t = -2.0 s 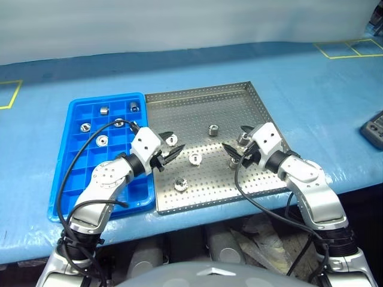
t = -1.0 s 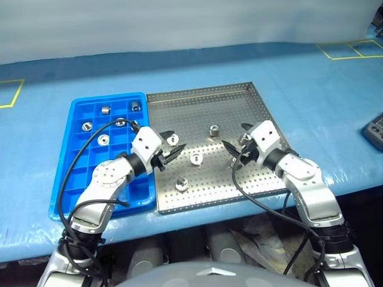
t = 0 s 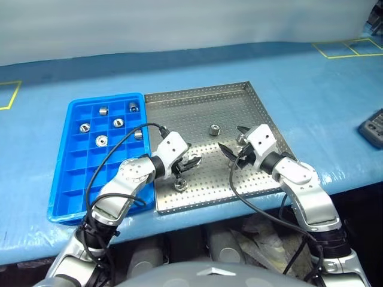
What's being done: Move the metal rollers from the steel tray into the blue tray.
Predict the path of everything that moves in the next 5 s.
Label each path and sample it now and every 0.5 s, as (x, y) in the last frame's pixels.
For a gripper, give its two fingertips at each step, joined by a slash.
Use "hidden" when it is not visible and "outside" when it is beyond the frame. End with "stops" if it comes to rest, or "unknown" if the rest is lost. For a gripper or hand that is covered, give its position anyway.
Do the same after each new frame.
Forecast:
metal roller: (194, 160) (193, 158) (192, 157) (168, 149) (108, 140) (95, 146) (96, 148) (95, 149) (85, 155) (82, 156) (82, 157)
metal roller: hidden hidden (167, 140) (170, 140) (177, 139) (184, 139) (185, 139) (185, 139) (175, 140) hidden hidden
metal roller: (180, 185) (179, 185) (178, 184) (180, 184) (185, 184) (190, 184) (190, 184) (190, 184) (183, 184) stops
metal roller: (214, 130) (212, 130) (210, 129) (210, 129) hidden hidden (229, 134) (229, 134) (219, 131) (216, 130) (215, 130)
metal roller: (242, 139) (241, 138) (239, 137) (242, 138) (251, 142) (257, 145) (258, 146) (259, 146) (249, 142) (246, 141) (245, 140)
left gripper: (191, 144)/(202, 157) (191, 146)/(200, 157) (191, 149)/(199, 157) (167, 144)/(175, 150) (107, 137)/(117, 142) (92, 142)/(104, 145) (92, 143)/(105, 144) (141, 118)/(153, 126) (166, 130)/(178, 135) (173, 133)/(183, 138) (172, 134)/(182, 139)
right gripper: (218, 143)/(236, 127) (219, 142)/(237, 127) (219, 142)/(238, 126) (211, 143)/(230, 126) (192, 148)/(207, 126) (165, 167)/(175, 137) (159, 171)/(168, 141) (165, 160)/(177, 133) (175, 155)/(190, 130) (178, 152)/(193, 128) (179, 150)/(195, 126)

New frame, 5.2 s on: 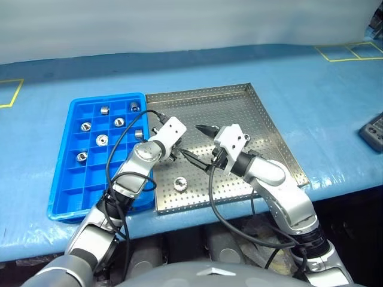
metal roller: (82, 157) hidden hidden (100, 145) (99, 146) (94, 148) (87, 153) (78, 159) (70, 163) stops
metal roller: hidden (138, 123) (108, 136) (79, 169) (78, 182) hidden hidden (68, 202) (63, 205) stops
metal roller: (180, 184) (180, 184) (184, 184) (190, 184) (191, 184) (188, 184) (184, 184) (178, 185) (171, 186) (171, 184) (170, 175)
metal roller: (214, 130) (214, 130) hidden (232, 135) (231, 134) (226, 133) (220, 132) (212, 130) (204, 129) stops
metal roller: (244, 140) (244, 140) (250, 142) (258, 146) (260, 147) hidden hidden (238, 139) (233, 137) stops
left gripper: (172, 135)/(181, 140) (152, 124)/(162, 127) (108, 130)/(119, 131) (78, 161)/(90, 162) (77, 174)/(90, 175) (106, 168)/(118, 172) (149, 160)/(159, 169) (179, 159)/(188, 170) (176, 167)/(184, 179) (175, 171)/(182, 181) (172, 166)/(180, 173)
right gripper: (179, 149)/(195, 126) (179, 148)/(196, 126) (176, 149)/(192, 127) (170, 153)/(184, 129) (168, 155)/(181, 130) (178, 152)/(193, 129) (195, 147)/(212, 126) (206, 143)/(225, 123) (205, 142)/(224, 122) (203, 142)/(223, 122) (202, 142)/(221, 121)

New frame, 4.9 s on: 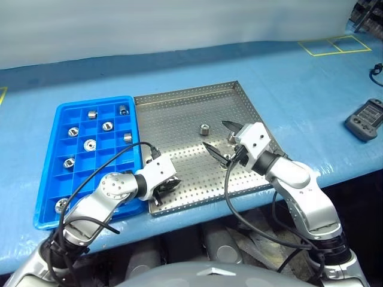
metal roller: (69, 163) (72, 160) hidden (94, 147) (94, 148) (91, 149) (89, 151) (89, 151) (87, 152) (93, 149) (99, 146)
metal roller: (62, 206) hidden (72, 196) hidden hidden hidden (80, 190) (80, 190) (78, 191) (83, 187) hidden
metal roller: (171, 183) (163, 145) (105, 144) (98, 160) (100, 165) (101, 168) (102, 170) (102, 170) (101, 172) hidden hidden
metal roller: (204, 130) (208, 130) hidden hidden hidden hidden (224, 132) (224, 131) (209, 118) (159, 124) (143, 135)
metal roller: (226, 161) (229, 162) hidden (245, 170) (245, 169) (244, 168) (242, 167) (242, 167) (241, 166) hidden hidden
metal roller: (233, 138) hidden (246, 141) (258, 145) hidden hidden hidden hidden hidden (257, 145) (262, 148)
left gripper: (174, 173)/(181, 181) (166, 135)/(172, 141) (102, 133)/(113, 139) (94, 151)/(104, 155) (116, 152)/(127, 157) (150, 148)/(163, 158) (178, 146)/(191, 159) (177, 151)/(190, 164) (166, 152)/(180, 164) (141, 158)/(156, 170) (135, 161)/(151, 172)
right gripper: (202, 142)/(221, 121) (200, 142)/(219, 121) (183, 149)/(199, 125) (181, 149)/(195, 125) (187, 143)/(203, 123) (198, 134)/(216, 120) (208, 127)/(227, 119) (214, 132)/(225, 124) (197, 119)/(211, 114) (147, 129)/(157, 117) (134, 141)/(142, 129)

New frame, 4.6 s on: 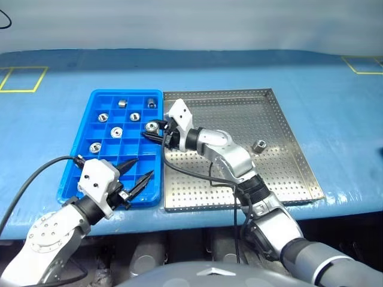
metal roller: (95, 148) (99, 145) (102, 143) (103, 142) (103, 142) (105, 141) (108, 140) (110, 139) (87, 152) (80, 156) (80, 156)
metal roller: (84, 185) hidden hidden hidden hidden (92, 176) hidden hidden (77, 190) (72, 195) (71, 196)
metal roller: hidden (112, 164) (113, 163) (114, 162) (115, 162) (117, 161) (119, 160) (121, 159) (101, 171) (95, 175) (95, 175)
metal roller: (152, 127) (141, 136) (140, 134) (142, 131) (136, 128) (134, 127) (139, 135) (145, 143) hidden (118, 153) (118, 153)
metal roller: hidden (253, 172) (253, 172) (253, 172) (254, 173) (256, 173) hidden hidden (241, 167) (235, 164) (233, 158)
metal roller: (259, 146) (263, 149) (265, 150) (265, 150) (266, 151) (269, 152) (272, 153) (275, 154) hidden (245, 141) (244, 141)
left gripper: (138, 159)/(154, 170) (134, 162)/(150, 173) (122, 163)/(140, 172) (116, 162)/(133, 171) (117, 165)/(135, 173) (123, 165)/(140, 172) (133, 157)/(150, 166) (143, 149)/(159, 159) (169, 140)/(183, 151) (176, 139)/(190, 151) (169, 141)/(183, 152)
right gripper: (142, 133)/(150, 121) (132, 143)/(140, 130) (131, 141)/(140, 129) (134, 138)/(142, 125) (128, 135)/(136, 122) (132, 130)/(141, 115) (155, 126)/(167, 110) (178, 121)/(193, 104) (226, 146)/(244, 134) (226, 161)/(241, 153) (223, 160)/(236, 152)

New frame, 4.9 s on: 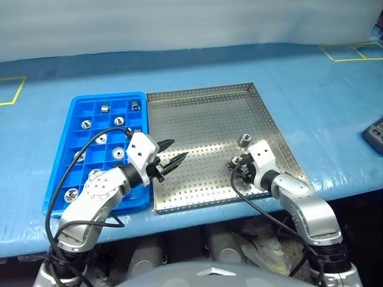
metal roller: (80, 156) hidden hidden (103, 142) (106, 141) (106, 141) (105, 141) (97, 145) (90, 149) (86, 152) (84, 153)
metal roller: (71, 196) hidden hidden (91, 178) (93, 175) (93, 175) (92, 176) (86, 182) (80, 187) (76, 190) (74, 191)
metal roller: (95, 175) hidden hidden (114, 163) (117, 160) (117, 160) (116, 161) (110, 165) (104, 169) (100, 172) (98, 173)
metal roller: (118, 153) (120, 152) (125, 150) (139, 144) (141, 143) (141, 143) (140, 144) (134, 147) (127, 149) (123, 151) hidden
metal roller: (236, 162) (217, 141) (186, 131) (125, 162) (122, 173) (126, 178) (128, 181) (123, 180) (118, 179) (116, 178) hidden
metal roller: (244, 141) hidden hidden (266, 151) (269, 152) (269, 152) (267, 152) (261, 148) (254, 144) (246, 140) (222, 129)
left gripper: (175, 141)/(188, 152) (148, 142)/(163, 152) (117, 148)/(135, 157) (84, 174)/(105, 180) (97, 178)/(117, 182) (101, 176)/(121, 181) (111, 172)/(130, 179) (141, 160)/(158, 169) (172, 148)/(187, 159) (186, 142)/(200, 155) (166, 149)/(179, 160)
right gripper: (227, 164)/(240, 156) (207, 144)/(219, 134) (176, 136)/(185, 123) (116, 171)/(120, 153) (116, 182)/(119, 165) (117, 180)/(123, 158) (127, 176)/(136, 151) (170, 162)/(180, 144) (212, 148)/(224, 136) (233, 138)/(246, 130) (210, 130)/(223, 123)

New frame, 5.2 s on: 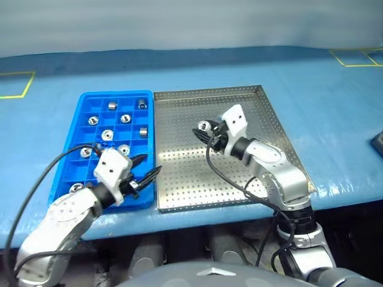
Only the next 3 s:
metal roller: (86, 152) (96, 146) (101, 143) (95, 146) (88, 151) (79, 156) (75, 159)
metal roller: (76, 190) hidden hidden hidden (78, 189) (71, 196) (68, 199)
metal roller: (100, 172) (109, 166) (113, 163) (108, 166) (102, 170) (95, 175) (91, 178)
metal roller: (123, 150) (133, 147) (137, 145) (132, 147) (125, 150) (118, 153) (114, 155)
metal roller: (205, 127) (170, 143) (150, 154) hidden hidden hidden hidden
left gripper: (147, 155)/(162, 166) (139, 160)/(155, 171) (139, 159)/(156, 169) (160, 142)/(176, 151) (176, 125)/(191, 135) (177, 123)/(192, 132) (179, 128)/(198, 145)
right gripper: (192, 129)/(206, 121) (158, 148)/(170, 136) (147, 157)/(157, 144) (181, 139)/(197, 130) (217, 128)/(237, 120) (232, 135)/(255, 124) (233, 133)/(258, 122)

